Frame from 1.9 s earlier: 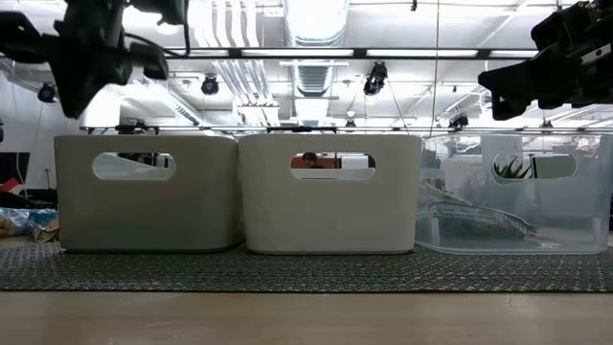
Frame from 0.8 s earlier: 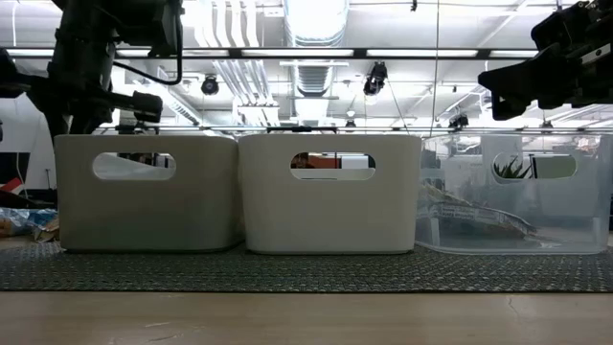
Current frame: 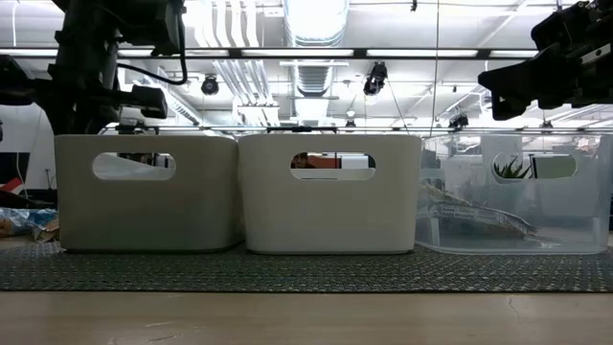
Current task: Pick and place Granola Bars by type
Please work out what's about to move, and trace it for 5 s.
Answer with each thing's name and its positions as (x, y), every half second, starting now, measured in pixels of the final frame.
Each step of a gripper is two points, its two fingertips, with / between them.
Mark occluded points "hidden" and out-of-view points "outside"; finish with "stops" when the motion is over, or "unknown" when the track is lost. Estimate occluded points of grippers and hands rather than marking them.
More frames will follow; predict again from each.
robot's left gripper: (78, 163)/(78, 163) (72, 169)/(73, 169) (46, 171)/(81, 172) (28, 189)/(76, 190) (33, 207)/(81, 207) (18, 228)/(69, 227) (28, 240)/(77, 237) (38, 240)/(78, 236) (58, 237)/(71, 235) (58, 236)/(69, 235) (45, 230)/(56, 229)

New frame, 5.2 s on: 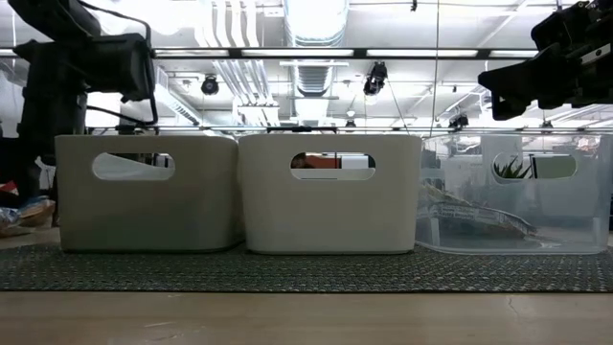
blue and orange granola bar: (37, 212) (73, 170) (122, 115) (181, 75) (234, 53) (296, 25) (333, 8) (377, 3) (439, 9) (471, 43) (466, 85)
robot's left gripper: (46, 225)/(57, 225) (81, 192)/(90, 190) (123, 134)/(131, 132) (179, 81)/(185, 77) (230, 59)/(236, 54) (300, 21)/(304, 14) (328, 9)/(332, 2) outside outside (479, 13)/(483, 4) (480, 53)/(485, 44)

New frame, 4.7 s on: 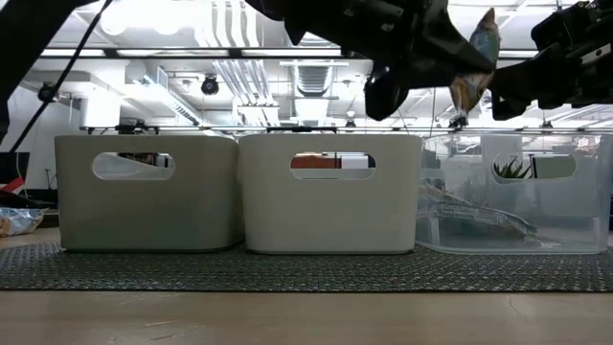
blue and orange granola bar: (476, 64) (460, 99) (460, 106) (491, 218) (504, 220) stops
robot's left gripper: (482, 35)/(486, 27) (471, 72)/(476, 63) (466, 80)/(474, 66) (451, 100)/(469, 74) (458, 67)/(459, 65) (383, 3)/(383, 3) outside (230, 37)/(230, 37) (160, 74)/(160, 74) (101, 107)/(104, 106) (35, 129)/(72, 132)

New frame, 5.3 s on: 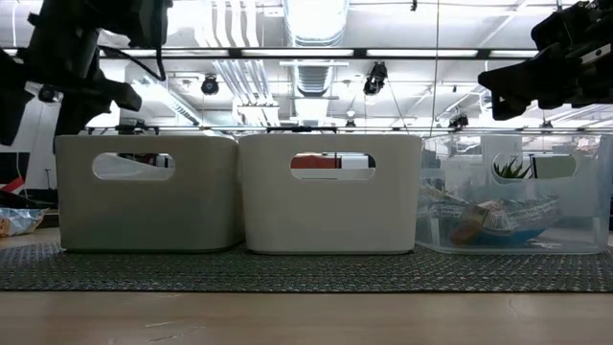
robot's left gripper: (11, 146)/(57, 152) (2, 169)/(52, 175) (30, 186)/(75, 186) (48, 184)/(37, 176) (44, 185)/(11, 178) (121, 130)/(149, 113) (92, 144)/(137, 140) (24, 157)/(78, 164) outside/(46, 192) outside/(31, 212) outside/(34, 232)

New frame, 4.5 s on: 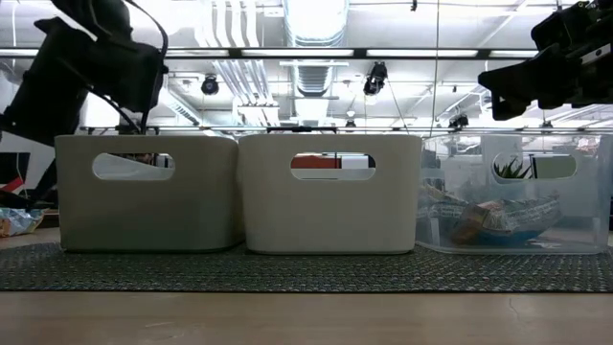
blue and orange granola bar: (15, 221) (13, 222) (11, 222) (13, 222) (15, 222) (43, 182) (173, 110) (290, 69) (368, 38) (424, 30) (463, 63)
robot's left gripper: outside/(31, 212) outside/(34, 232) outside/(30, 238) outside/(29, 242) (12, 240)/(25, 241) (37, 201)/(48, 202) (173, 114)/(180, 111) (288, 66)/(293, 60) (365, 20)/(370, 12) outside (461, 30)/(465, 21)

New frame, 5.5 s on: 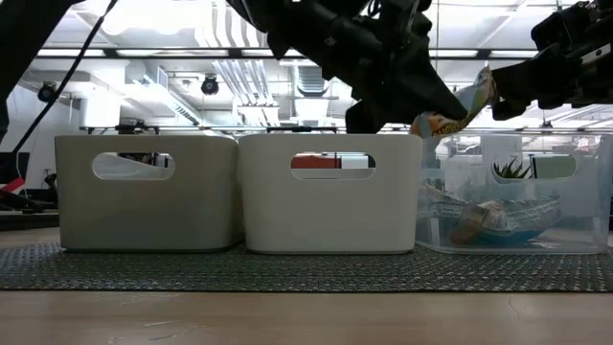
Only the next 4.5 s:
blue and orange granola bar: (457, 109) (484, 204) (489, 203) stops
robot's left gripper: (462, 83)/(466, 76) (449, 101)/(460, 80) (429, 42)/(432, 30) outside outside (219, 35)/(219, 35) (184, 18)/(184, 18) (138, 14)/(138, 14) (125, 44)/(125, 44) (145, 71)/(145, 71)

